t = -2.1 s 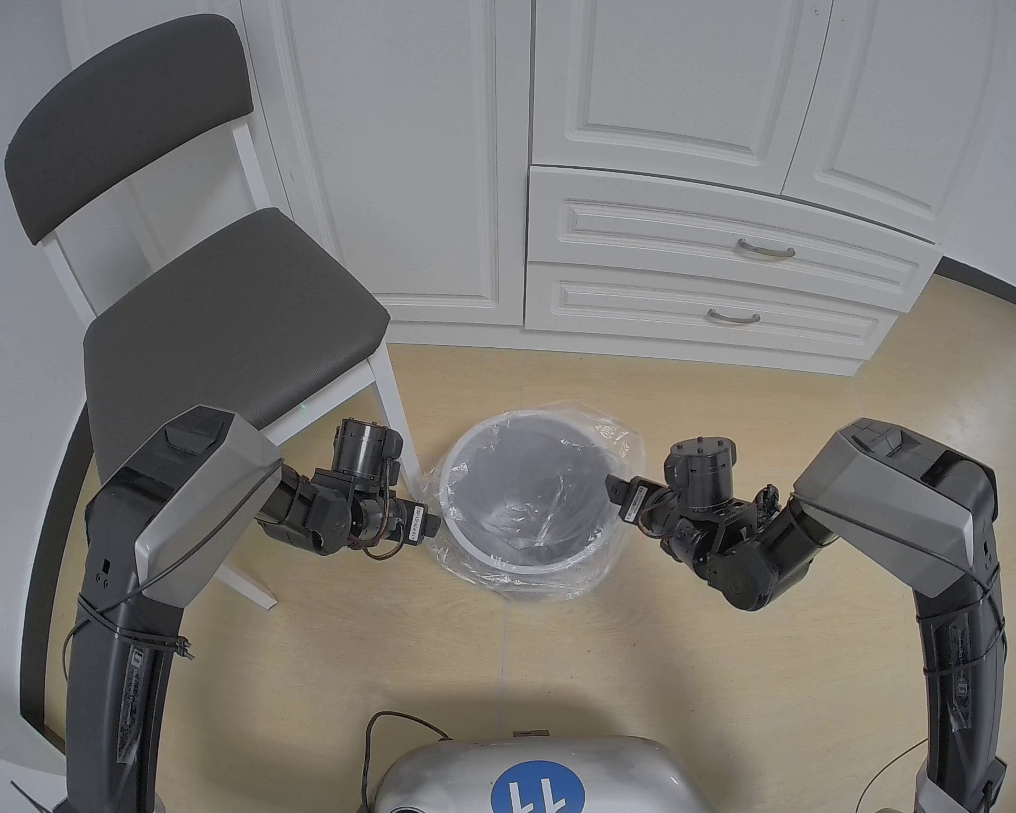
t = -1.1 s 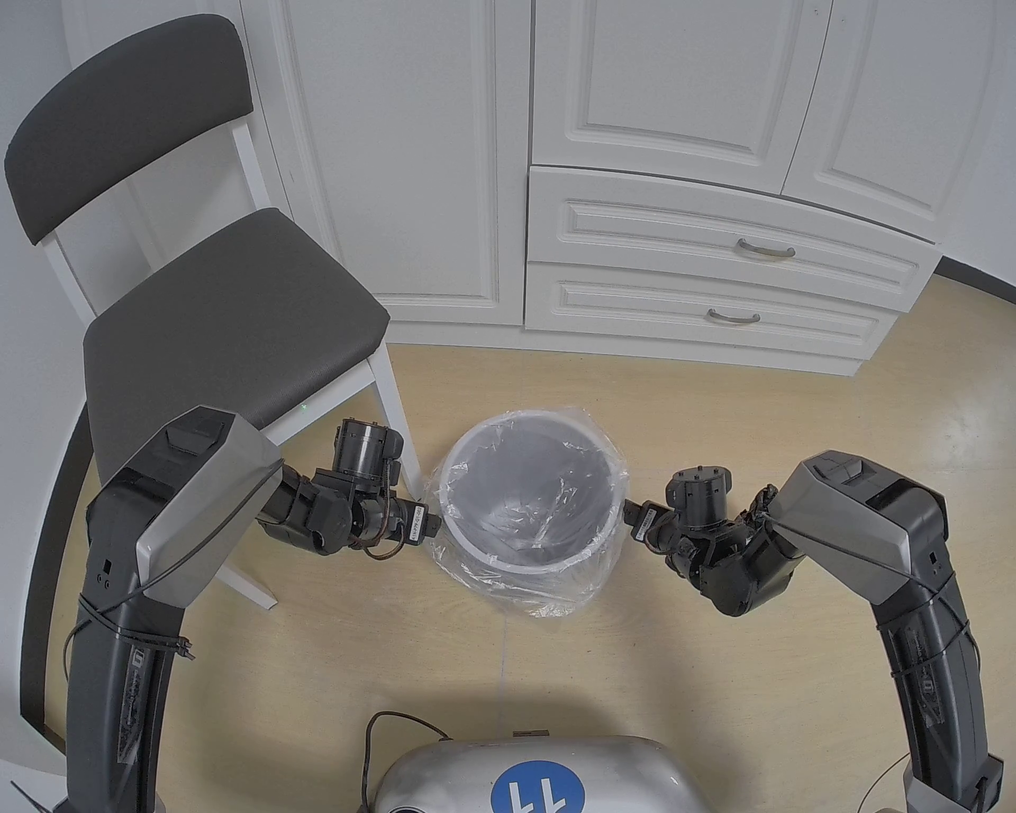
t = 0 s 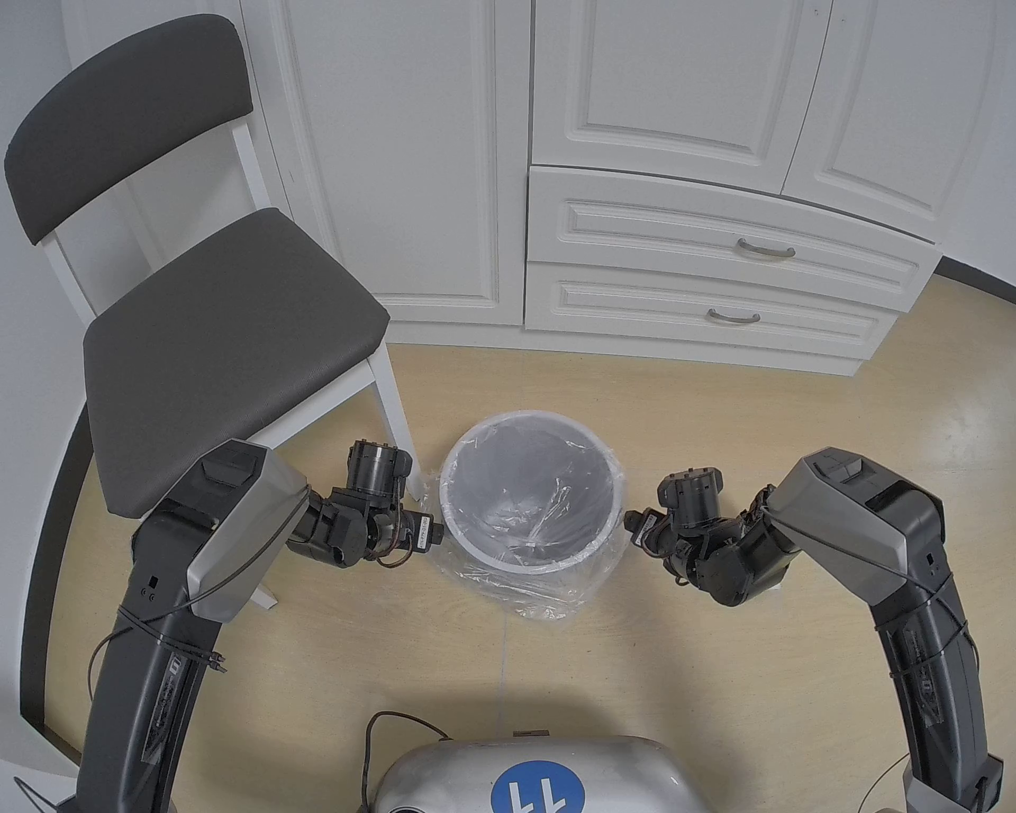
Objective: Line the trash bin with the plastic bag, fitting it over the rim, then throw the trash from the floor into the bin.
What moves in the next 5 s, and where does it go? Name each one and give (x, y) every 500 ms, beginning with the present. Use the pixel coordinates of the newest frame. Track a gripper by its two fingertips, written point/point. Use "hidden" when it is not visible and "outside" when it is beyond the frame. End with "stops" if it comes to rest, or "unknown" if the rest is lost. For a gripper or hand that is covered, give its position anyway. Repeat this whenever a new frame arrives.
round gray trash bin: (530, 497) (530, 497) (537, 495) stops
robot's left gripper: (378, 516)/(440, 528) (379, 518)/(440, 530) (379, 517)/(440, 529) (379, 517)/(440, 529) (379, 516)/(440, 528) (378, 513)/(440, 524) (379, 508)/(441, 519) (382, 501)/(443, 511) (381, 500)/(442, 510) (375, 494)/(438, 507) (361, 488)/(424, 507)
robot's right gripper: (630, 516)/(684, 541) (623, 454)/(677, 486) (614, 476)/(668, 504) (615, 474)/(669, 502) (634, 445)/(686, 476) (638, 439)/(690, 471) (642, 463)/(692, 492) (639, 487)/(689, 514) (637, 497)/(686, 524) (644, 478)/(700, 501) (652, 490)/(715, 501)

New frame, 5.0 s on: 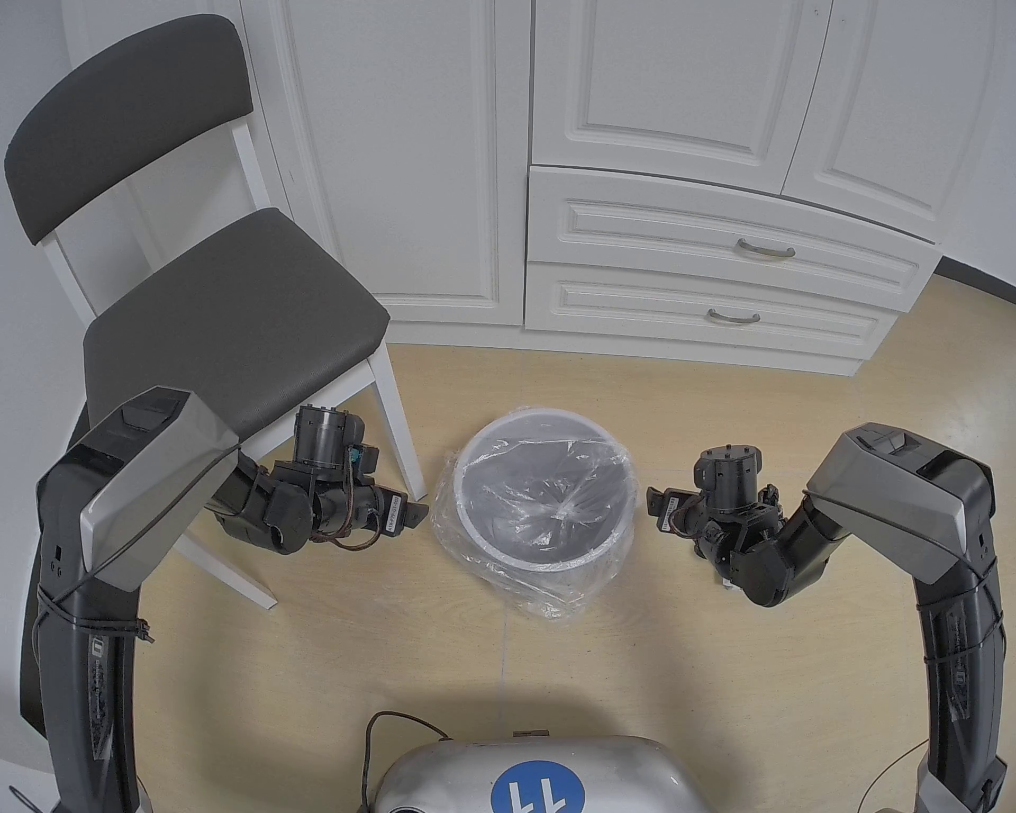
robot's left gripper: (361, 488)/(424, 508) (371, 476)/(437, 501) (410, 430)/(484, 468) (351, 383)/(439, 404) (307, 343)/(401, 354) (315, 361)/(408, 384) (308, 311)/(403, 313) (296, 369)/(387, 365) (297, 308)/(394, 316) (358, 314)/(451, 326) (332, 381)/(422, 398)
robot's right gripper: (654, 491)/(716, 501) (677, 480)/(744, 477) (677, 516)/(747, 484) (729, 455)/(805, 422) (782, 410)/(857, 385) (799, 408)/(873, 385) (813, 450)/(883, 427) (807, 462)/(876, 452) (798, 454)/(866, 449) (794, 469)/(861, 463) (791, 479)/(855, 475)

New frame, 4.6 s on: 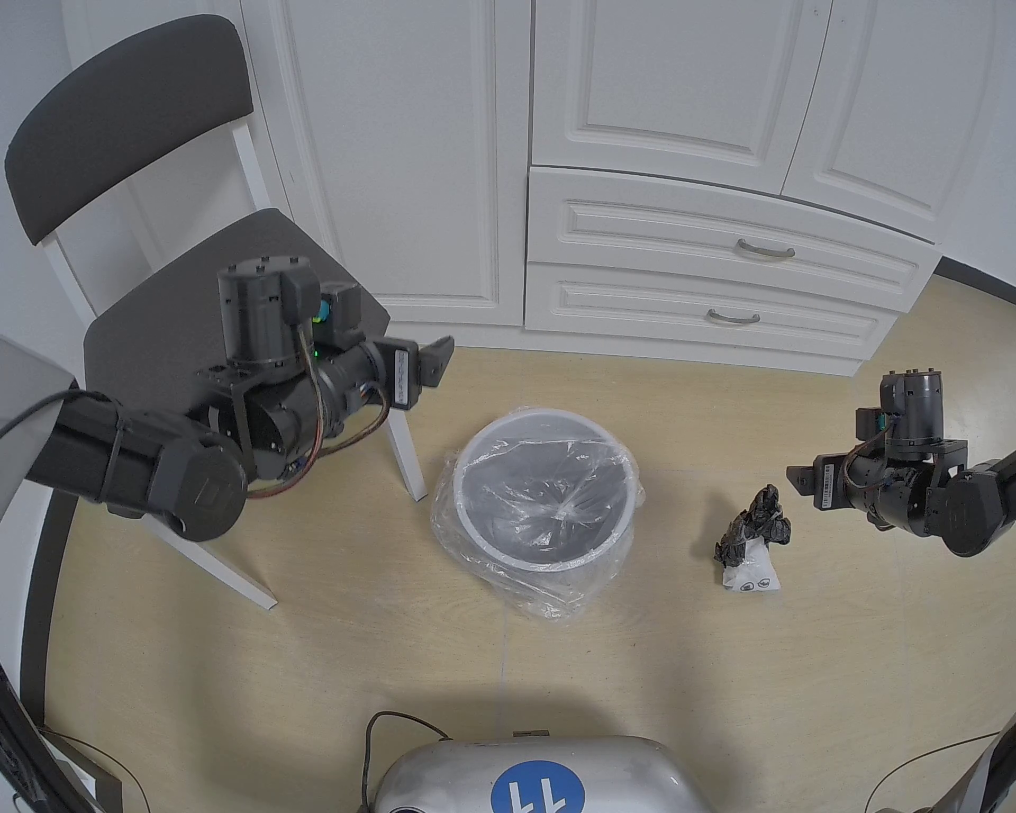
crumpled black and white trash: (752, 541) (752, 541) (752, 541) (753, 543) (755, 546) (756, 550) (756, 550) (757, 551) (762, 547) (757, 525) (738, 474)
robot's left gripper: (355, 331)/(446, 343) (331, 386)/(423, 405) (325, 401)/(421, 428) (324, 405)/(418, 440) (324, 400)/(418, 433) (326, 405)/(419, 438) (328, 409)/(421, 443) (330, 411)/(423, 445) (332, 404)/(425, 439) (330, 404)/(423, 441) (297, 373)/(396, 411)
robot's right gripper: (793, 471)/(860, 464) (791, 482)/(855, 478) (765, 492)/(821, 503) (744, 504)/(793, 520) (745, 512)/(791, 530) (744, 519)/(788, 542) (743, 535)/(787, 558) (745, 531)/(785, 553) (764, 541)/(767, 543) (761, 523)/(764, 525) (738, 472)/(742, 473)

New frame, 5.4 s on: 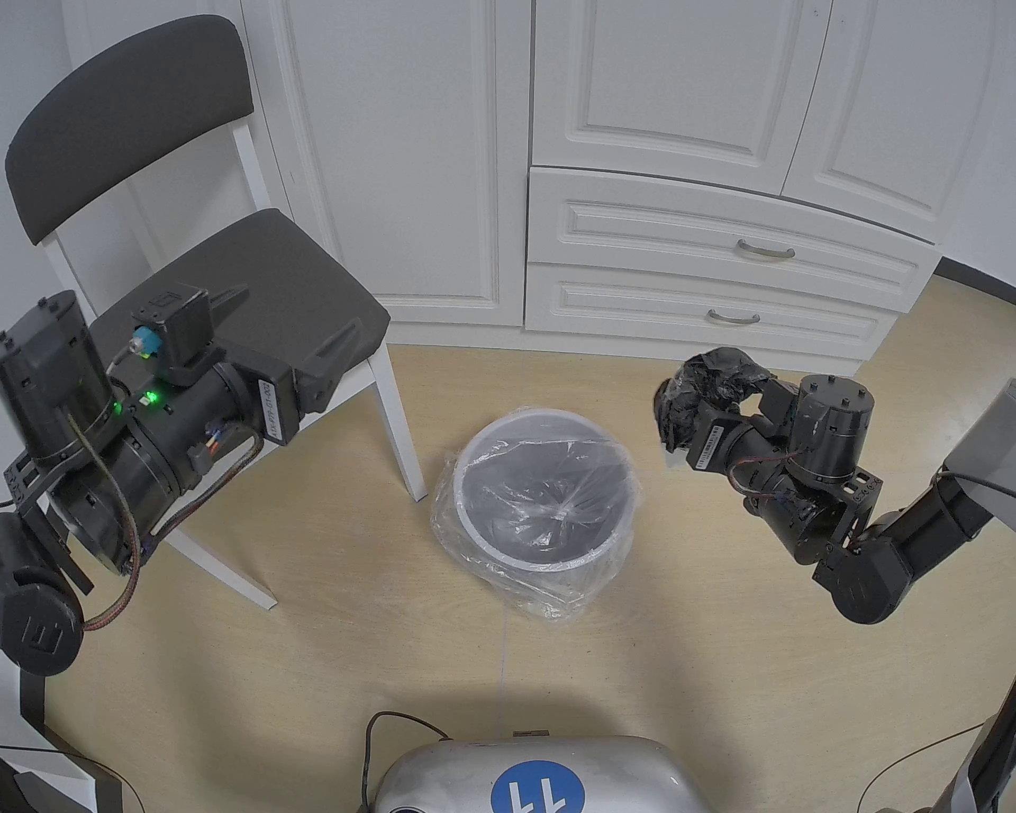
crumpled black and white trash: (710, 406) (625, 403) (558, 480) (554, 505) (557, 522) (551, 522) (546, 522) (541, 517) (536, 512) stops
robot's left gripper: (244, 291)/(352, 323) (191, 261)/(303, 297) (172, 260)/(284, 297) (174, 265)/(286, 306) (176, 269)/(288, 311) (178, 270)/(289, 313) (189, 278)/(300, 325) (190, 279)/(301, 327) (194, 284)/(305, 335) (221, 301)/(331, 357) (327, 386)/(419, 448)
robot's right gripper: (706, 403)/(711, 404) (616, 403)/(621, 404) (540, 486)/(544, 486) (540, 508)/(545, 508) (550, 535)/(554, 535) (541, 514)/(545, 515) (536, 519)/(540, 520) (516, 500)/(567, 513) (514, 468)/(581, 489) (520, 475)/(599, 475) (567, 482)/(649, 471)

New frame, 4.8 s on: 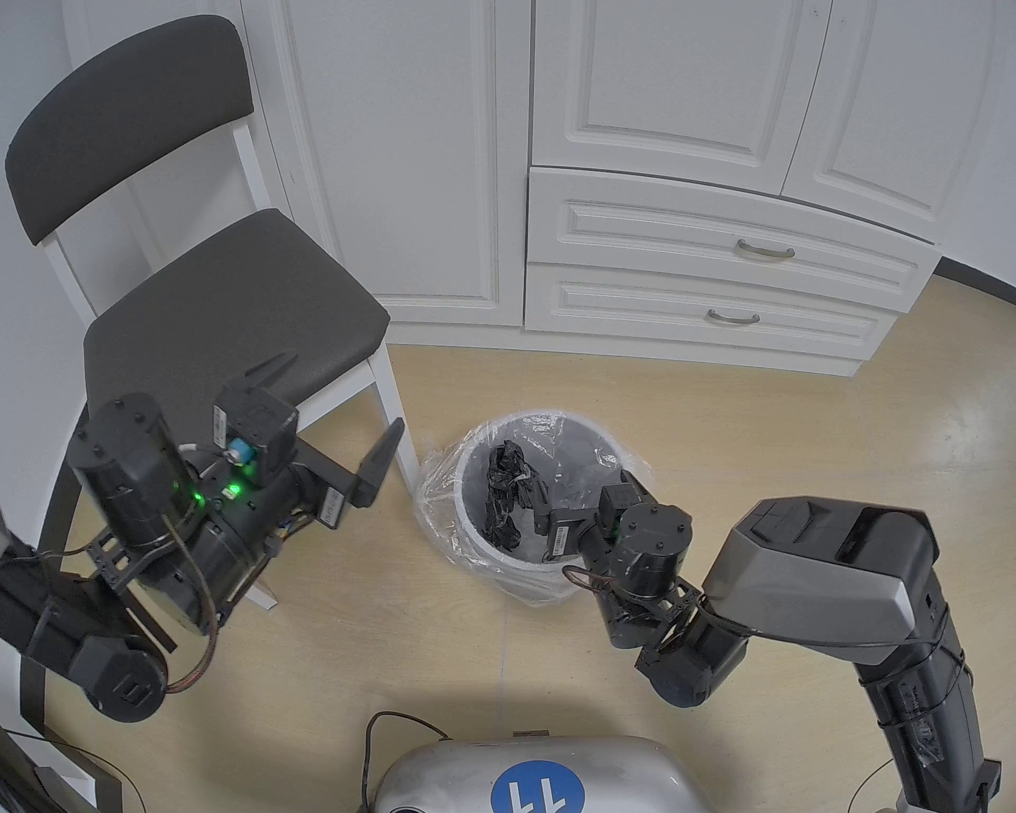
robot's left gripper: (294, 357)/(395, 421) (339, 391)/(427, 448) (380, 346)/(466, 388) (357, 356)/(440, 390) (246, 298)/(339, 312) (122, 265)/(212, 263) (21, 235)/(96, 207) outside/(8, 211) outside outside outside
robot's right gripper: (540, 479)/(621, 474) (605, 502)/(685, 476) (751, 475)/(823, 442) (814, 446)/(881, 418) (881, 398)/(952, 376) (951, 414)/(1011, 415) outside outside stops

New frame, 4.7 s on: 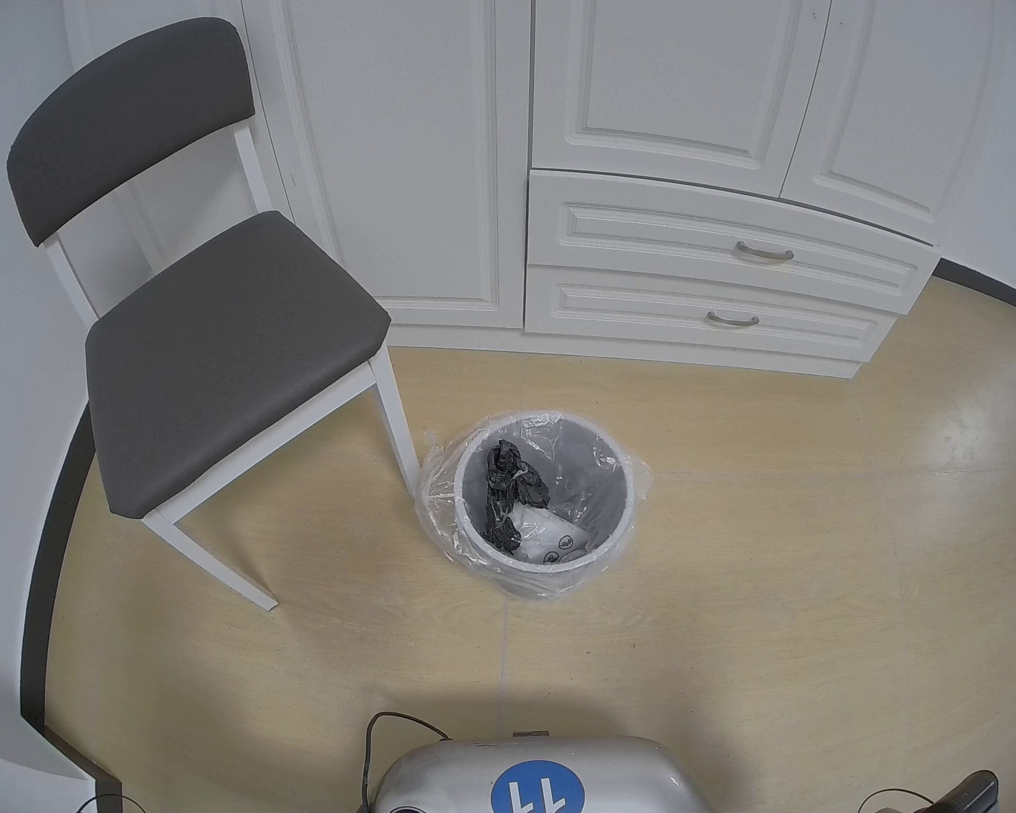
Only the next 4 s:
robot's left gripper: outside outside (13, 659)/(89, 695) (49, 685)/(125, 726) stops
robot's right gripper: outside outside outside outside outside (976, 662)/outside (956, 681)/(1010, 647) (946, 692)/(1002, 654) (944, 694)/(998, 656)

